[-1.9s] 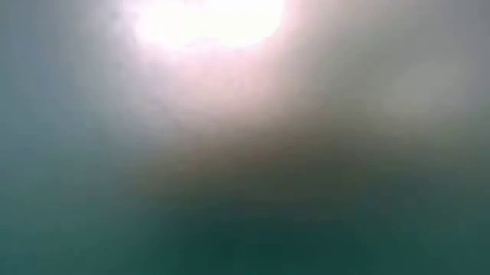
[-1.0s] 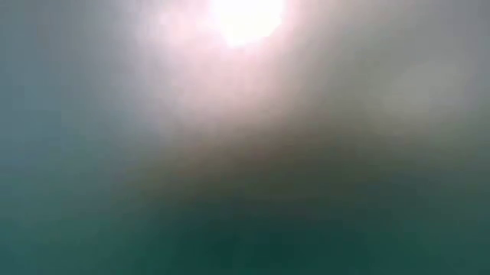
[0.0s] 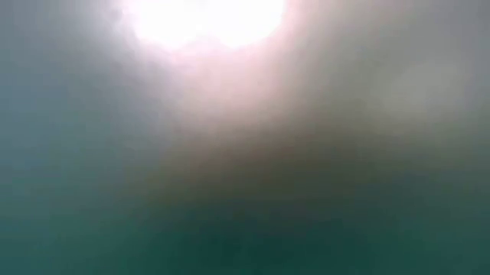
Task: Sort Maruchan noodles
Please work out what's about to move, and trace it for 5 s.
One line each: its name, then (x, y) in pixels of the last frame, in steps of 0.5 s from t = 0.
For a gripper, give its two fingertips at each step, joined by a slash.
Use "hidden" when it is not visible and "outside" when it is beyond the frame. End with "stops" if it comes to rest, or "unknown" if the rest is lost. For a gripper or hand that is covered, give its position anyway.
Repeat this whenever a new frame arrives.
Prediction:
robot's left gripper: (59, 150)/(68, 161) (99, 157)/(110, 164) (152, 156)/(164, 159) (201, 146)/(212, 144) (170, 155)/(181, 156) (182, 166)/(193, 169) (210, 173)/(220, 176) (202, 181)/(211, 184) (203, 181)/(211, 185) (204, 180)/(213, 183) (209, 178)/(218, 181)
robot's right gripper: (287, 124)/(294, 123) (286, 124)/(293, 122) (286, 123)/(293, 122) (286, 124)/(293, 122) (286, 123)/(294, 123) (283, 120)/(292, 121) (278, 114)/(287, 115) (261, 123)/(269, 130) (248, 138)/(255, 150) (237, 131)/(243, 144) (235, 131)/(241, 144)

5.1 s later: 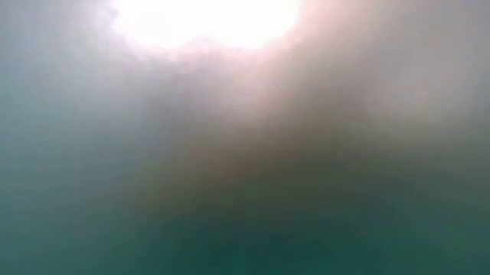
robot's left gripper: (209, 177)/(219, 180) (211, 158)/(220, 159) (196, 126)/(206, 123) (209, 159)/(221, 158) (202, 174)/(214, 175) (197, 178)/(208, 180) (199, 178)/(208, 179) (203, 172)/(212, 172) (200, 126)/(207, 123) (182, 104)/(191, 102) (179, 108)/(190, 108)
robot's right gripper: (236, 131)/(241, 143) (238, 136)/(239, 139) (239, 137)/(240, 140) (237, 135)/(239, 138) (234, 126)/(238, 138) (230, 131)/(238, 145) (223, 134)/(230, 151) (222, 135)/(225, 145) (226, 135)/(226, 135) (227, 95)/(227, 95) (270, 36)/(270, 36)

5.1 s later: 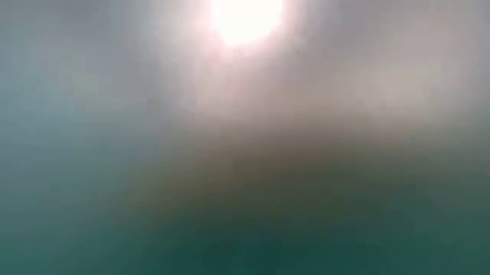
robot's left gripper: (179, 108)/(190, 107) (181, 107)/(191, 106) (183, 105)/(194, 103) (184, 104)/(194, 103) (184, 105)/(195, 103) (185, 105)/(196, 103) (186, 104)/(197, 102) (188, 106)/(199, 104) (204, 121)/(214, 119) (219, 130)/(229, 130) (220, 129)/(230, 129)
robot's right gripper: (285, 19)/(285, 19) outside outside outside (425, 25)/(418, 33) (327, 70)/(328, 71) (300, 85)/(300, 87) (280, 104)/(282, 105) (259, 116)/(261, 117) (252, 128)/(255, 128) (246, 138)/(251, 139)

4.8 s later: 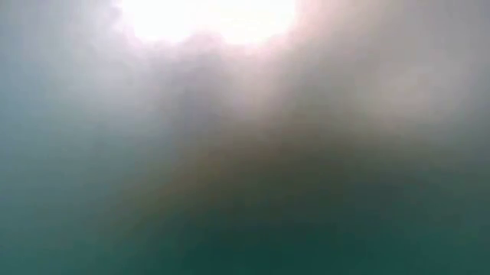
robot's left gripper: (220, 128)/(231, 128) (215, 135)/(225, 136) (210, 152)/(219, 153) (210, 139)/(219, 132) (207, 142)/(216, 132) (198, 150)/(212, 138) (208, 162)/(223, 150) (234, 158)/(246, 142) (235, 156)/(246, 140) (241, 151)/(254, 135) (244, 148)/(250, 142)
robot's right gripper: (253, 132)/(258, 133) (241, 147)/(246, 148) (238, 143)/(240, 147) (250, 142)/(249, 145) (265, 138)/(264, 141) (265, 156)/(265, 157) (265, 158)/(265, 159) (266, 159)/(266, 159) (260, 135)/(261, 136) (252, 145)/(253, 145) (252, 144)/(252, 144)

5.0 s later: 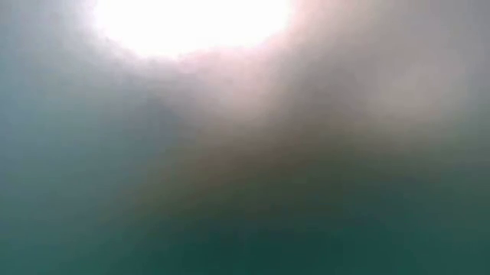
robot's left gripper: (244, 148)/(250, 142) (244, 139)/(244, 139) (211, 85)/(211, 85) outside outside outside outside outside (44, 68)/(31, 63) (107, 59)/(109, 57) (126, 112)/(127, 110)
robot's right gripper: (252, 144)/(252, 144) (269, 122)/(270, 122) (283, 126)/(284, 125) stops

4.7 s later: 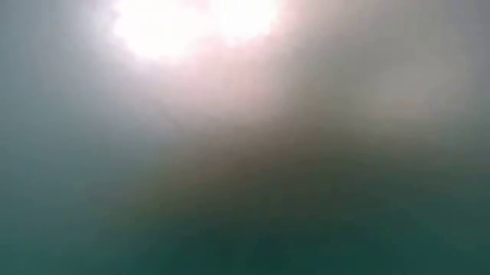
robot's left gripper: (119, 79)/(122, 78) (119, 133)/(120, 132) (102, 159)/(100, 159) (166, 148)/(170, 150) (176, 137)/(184, 135) (147, 125)/(158, 125) (149, 122)/(161, 120) (134, 128)/(145, 129) (141, 139)/(149, 132) (148, 142)/(157, 135) (161, 155)/(170, 148)
robot's right gripper: (283, 125)/(284, 125) (283, 125)/(284, 124) (283, 125)/(284, 124) (283, 125)/(284, 124) (283, 125)/(284, 124) (283, 125)/(284, 124) (283, 125)/(284, 124) (286, 125)/(287, 124) (286, 125)/(287, 124) (279, 119)/(281, 118) (272, 112)/(274, 111)

